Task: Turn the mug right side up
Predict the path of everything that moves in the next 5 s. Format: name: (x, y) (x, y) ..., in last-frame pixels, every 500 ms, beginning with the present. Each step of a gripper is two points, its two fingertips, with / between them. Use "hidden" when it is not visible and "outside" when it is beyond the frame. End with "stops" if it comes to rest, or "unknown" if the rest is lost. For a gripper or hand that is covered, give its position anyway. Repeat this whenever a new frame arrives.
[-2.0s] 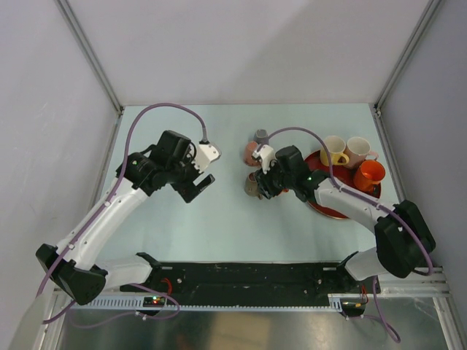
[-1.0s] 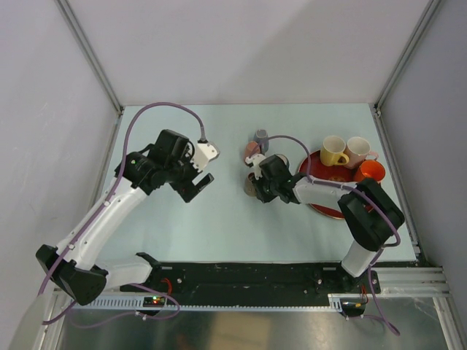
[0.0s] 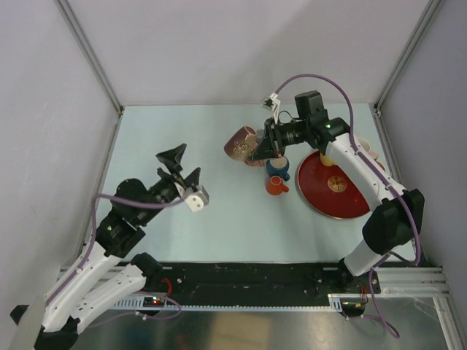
brown patterned mug: (242, 144) (226, 153) (221, 152) (220, 155) (212, 160) (206, 203) (211, 202) (219, 199) (237, 195) (269, 187) (312, 164)
robot's left gripper: (188, 145)/(201, 167) (206, 153)/(214, 166) (203, 158)/(210, 170) (209, 156)/(212, 162) (206, 155)/(206, 155) (200, 192)/(200, 192) (206, 200)/(206, 200) (209, 195)/(209, 195) (205, 184)/(219, 199) (195, 168)/(213, 185) (195, 164)/(212, 181)
robot's right gripper: (250, 158)/(250, 158) (233, 169)/(233, 169) (231, 167)/(231, 167) (228, 171)/(228, 171) (226, 176)/(225, 170) (253, 181)/(256, 163) (243, 214)/(242, 199) (228, 206)/(228, 200) (229, 202)/(229, 200) (281, 194)/(281, 192) (318, 173)/(320, 172)

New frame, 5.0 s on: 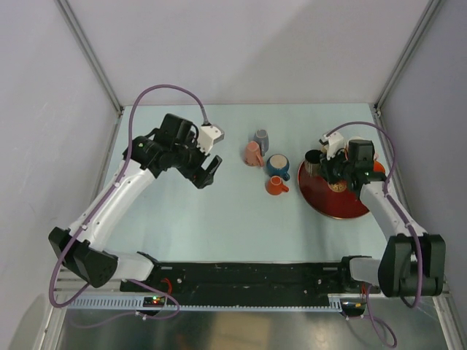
robot's left gripper: (194, 164)/(212, 181) (189, 162)/(207, 180) (190, 162)/(207, 181) (191, 163)/(208, 181) (191, 163)/(208, 181) (191, 163)/(208, 181) (191, 163)/(208, 181) (194, 164)/(211, 182) (189, 162)/(206, 181) (184, 161)/(202, 179) (186, 161)/(202, 180)
robot's right gripper: (319, 172)/(320, 171) (319, 167)/(320, 167) (320, 168)/(322, 167) (319, 172)/(323, 170) (319, 174)/(323, 173) (316, 173)/(319, 171) (313, 163)/(327, 159) (277, 170)/(286, 162) (260, 157)/(266, 150) (257, 162)/(260, 158) (256, 165)/(257, 164)

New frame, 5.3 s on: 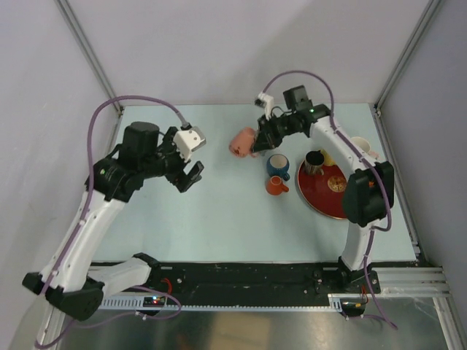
salmon pink mug: (244, 143) (227, 145) (223, 157) (222, 173) (220, 190) (225, 190) (233, 195) (274, 189) (322, 185) (340, 181) (334, 177)
robot's left gripper: (185, 154)/(201, 177) (203, 144)/(213, 169) (215, 145)/(215, 146) (210, 171)/(210, 172) (216, 176)/(216, 177) (220, 183)/(221, 183) (217, 174)/(228, 190) (206, 175)/(221, 194) (206, 174)/(220, 193) (199, 175)/(213, 195) (199, 175)/(213, 195)
robot's right gripper: (252, 151)/(253, 150) (233, 158)/(233, 159) (233, 160)/(233, 162) (253, 146)/(262, 134) (257, 211)/(254, 191) (245, 201)/(244, 184) (244, 196)/(244, 194) (280, 198)/(280, 196) (335, 195)/(337, 194) (344, 190)/(346, 189) (335, 184)/(337, 183)

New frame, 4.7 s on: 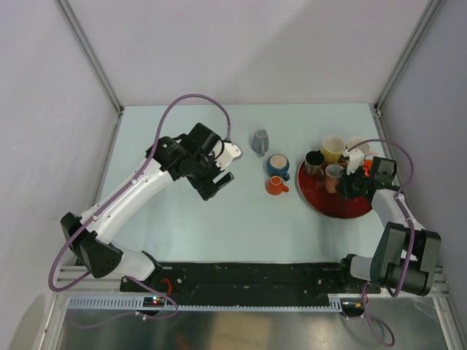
small orange mug: (277, 186) (277, 186) (277, 186) (277, 186) (277, 186) (277, 186) (277, 186) (277, 186) (277, 186) (272, 188) (250, 170)
robot's left gripper: (199, 175)/(213, 195) (199, 175)/(213, 195) (201, 176)/(214, 196) (201, 177)/(215, 196) (204, 179)/(217, 198) (203, 178)/(217, 198) (193, 160)/(212, 180) (189, 161)/(210, 181) (183, 160)/(204, 179) (182, 159)/(203, 178) (184, 155)/(201, 179)
robot's right gripper: (338, 188)/(340, 187) (335, 184)/(338, 183) (335, 187)/(341, 184) (334, 185)/(341, 182) (335, 183)/(343, 180) (338, 185)/(353, 179) (308, 206)/(316, 192) (289, 202)/(292, 190) (283, 191)/(285, 182) (282, 190)/(282, 188) (257, 179)/(258, 177)

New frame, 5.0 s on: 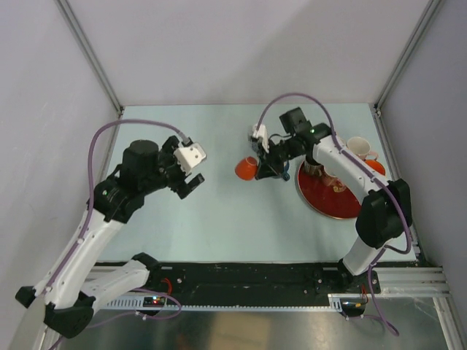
small orange mug: (247, 168) (235, 157) (232, 152) (226, 154) (225, 174) (230, 183) (228, 186) (229, 187) (244, 191) (310, 186) (352, 196)
robot's left gripper: (184, 155)/(200, 179) (206, 148)/(214, 169) (223, 145)/(224, 149) (220, 147)/(220, 148) (217, 169)/(217, 169) (225, 178)/(225, 178) (222, 181)/(222, 181) (225, 181)/(225, 182) (215, 170)/(232, 188) (206, 168)/(225, 185) (206, 167)/(225, 185)
robot's right gripper: (256, 177)/(256, 175) (236, 169)/(236, 169) (236, 166)/(235, 166) (241, 160)/(239, 159) (267, 175)/(269, 162) (254, 192)/(255, 176) (244, 190)/(245, 178) (240, 195)/(241, 187) (254, 193)/(254, 191) (316, 193)/(318, 191) (355, 206)/(358, 205)

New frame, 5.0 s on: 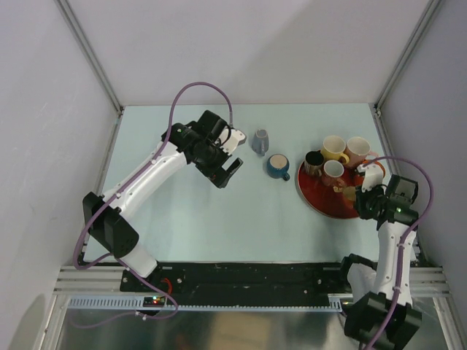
small orange mug: (352, 196) (353, 193) (350, 185) (350, 182) (350, 182) hidden hidden hidden hidden hidden hidden
robot's left gripper: (206, 167)/(225, 185) (202, 167)/(220, 186) (201, 168)/(218, 187) (200, 168)/(218, 187) (200, 168)/(218, 187) (202, 169)/(219, 188) (201, 169)/(217, 189) (190, 171)/(207, 192) (188, 170)/(205, 191) (187, 169)/(204, 190) (193, 176)/(207, 197)
robot's right gripper: (356, 206)/(358, 205) (357, 201)/(359, 201) (353, 193)/(355, 193) (350, 189)/(353, 189) (349, 192)/(358, 190) (351, 197)/(366, 194) (295, 197)/(303, 187) (285, 184)/(292, 178) (284, 179)/(289, 175) (285, 176)/(287, 175) (277, 180)/(279, 178)

